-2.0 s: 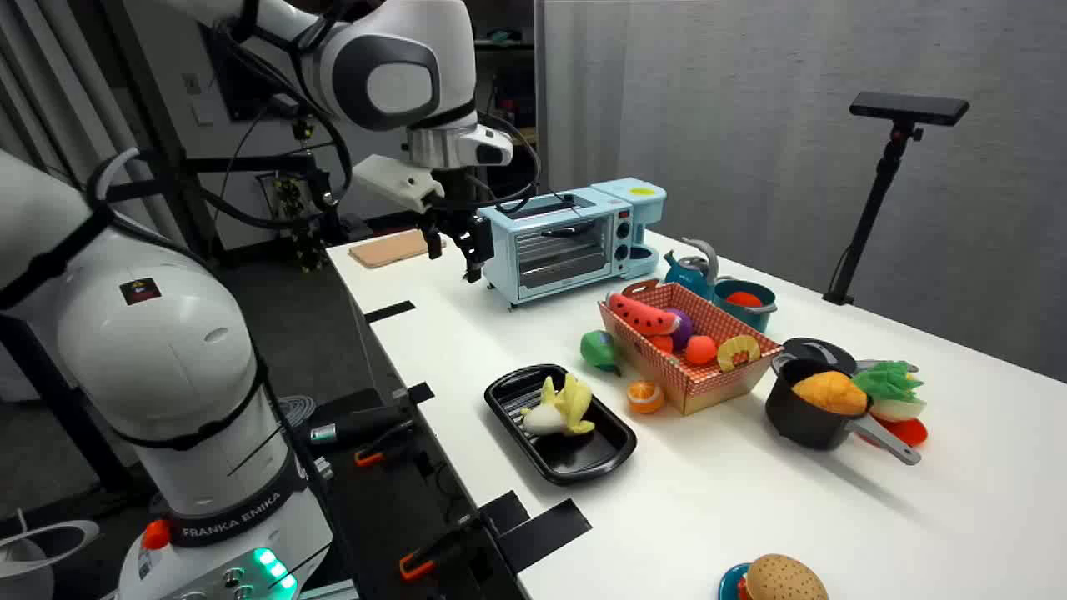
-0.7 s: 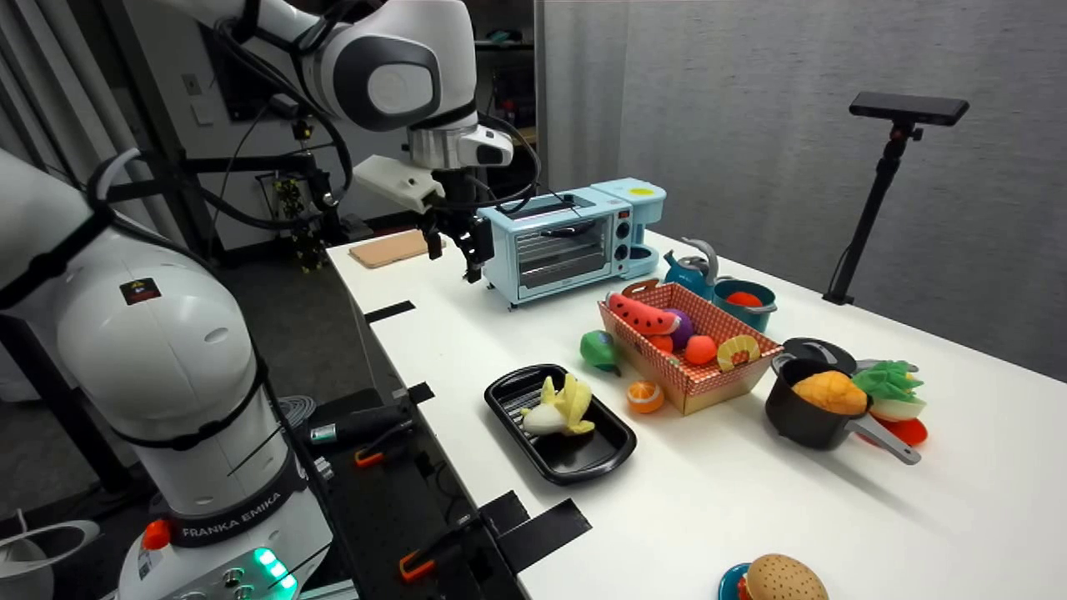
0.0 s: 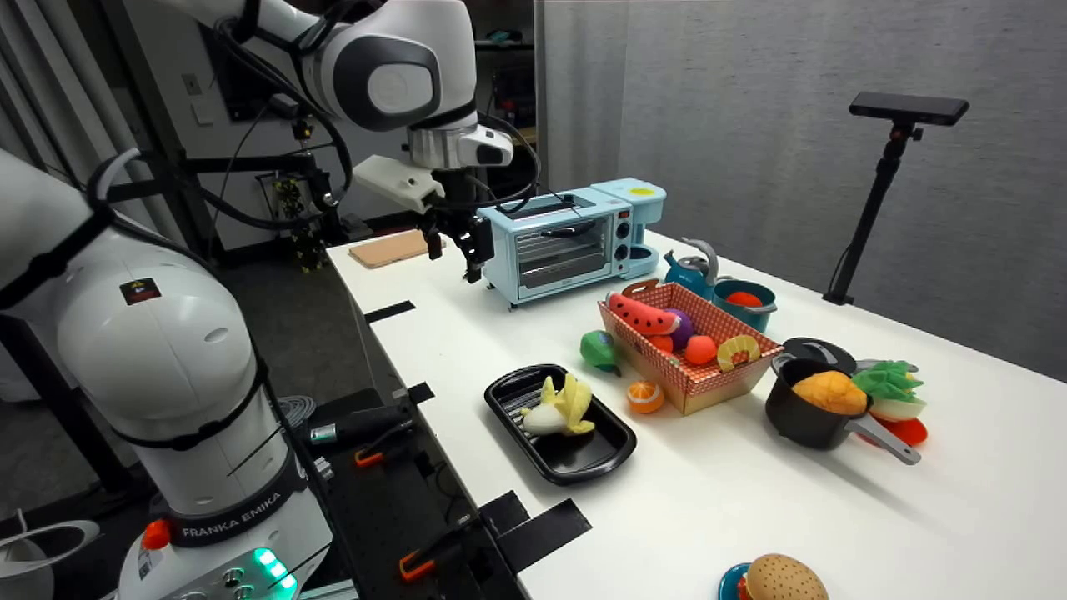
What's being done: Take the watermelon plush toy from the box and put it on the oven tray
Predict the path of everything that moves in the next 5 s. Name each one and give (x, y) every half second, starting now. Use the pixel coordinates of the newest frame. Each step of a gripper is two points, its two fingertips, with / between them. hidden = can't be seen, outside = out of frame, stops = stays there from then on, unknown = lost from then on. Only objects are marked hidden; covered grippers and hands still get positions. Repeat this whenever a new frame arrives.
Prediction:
gripper: (475, 278)/(438, 258) (477, 271)/(439, 254) (492, 269)/(455, 250) (509, 276)/(476, 253) (514, 273)/(485, 256) (516, 268)/(487, 251) (520, 263)/(490, 247) (532, 258)/(501, 242) (552, 262)/(521, 244) (587, 261)/(556, 243) (613, 258)/(581, 241)

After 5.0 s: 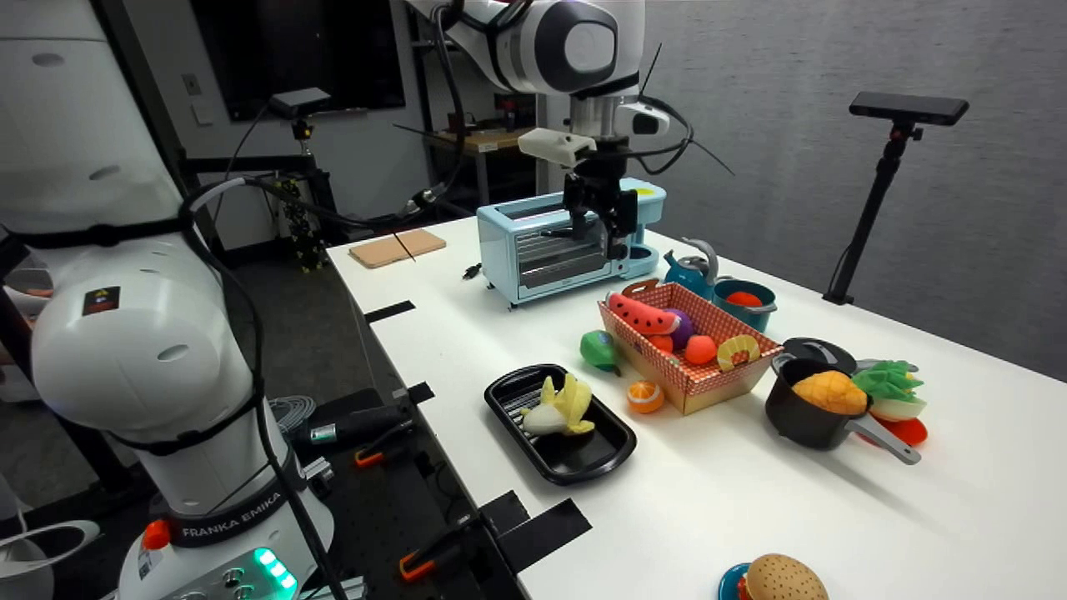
gripper: (613, 258)/(581, 241) (634, 258)/(601, 242) (655, 267)/(622, 250) (667, 275)/(633, 258) (684, 287)/(649, 269) (683, 311)/(647, 292) (682, 312)/(646, 293) (677, 311)/(641, 292) (681, 313)/(645, 294) (692, 320)/(657, 302) (699, 326)/(663, 307)

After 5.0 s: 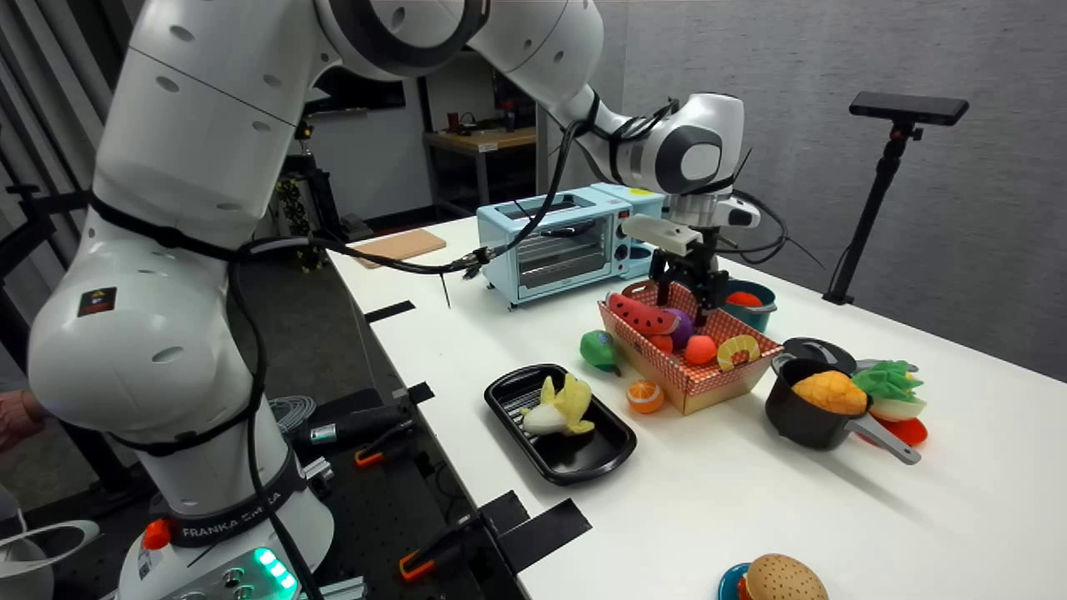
watermelon slice plush toy: (642, 315) (639, 313) (635, 312) (633, 310) (628, 309) (625, 308) (625, 308) (625, 308) (630, 306) (628, 305) (601, 303)
gripper: (699, 326)/(663, 307) (699, 331)/(664, 312) (691, 341)/(658, 320) (684, 346)/(654, 325) (665, 339)/(636, 318) (656, 332)/(627, 311) (658, 331)/(630, 310) (652, 334)/(635, 320) (646, 329)/(642, 326) (652, 314)/(649, 312) (633, 291)/(630, 290)

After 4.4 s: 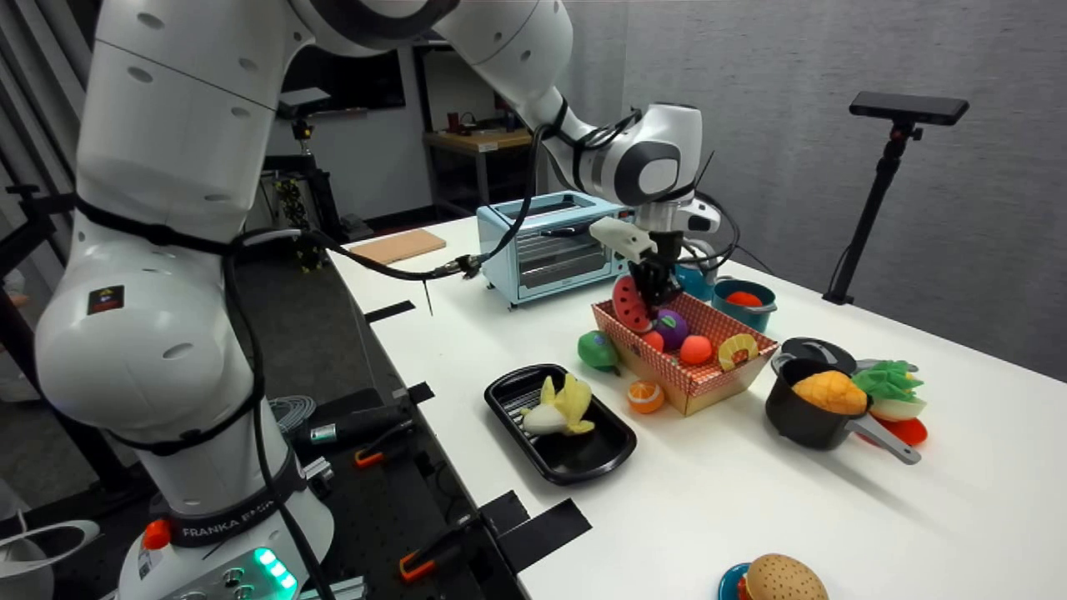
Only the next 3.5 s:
watermelon slice plush toy: (634, 305) (606, 303) (579, 301) (554, 303) (538, 316) (536, 347) (544, 377) (544, 378)
gripper: (651, 319)/(648, 317) (639, 294)/(636, 292) (606, 297)/(603, 295) (575, 316)/(573, 314) (564, 329)/(561, 327) (560, 335)/(552, 325) stops

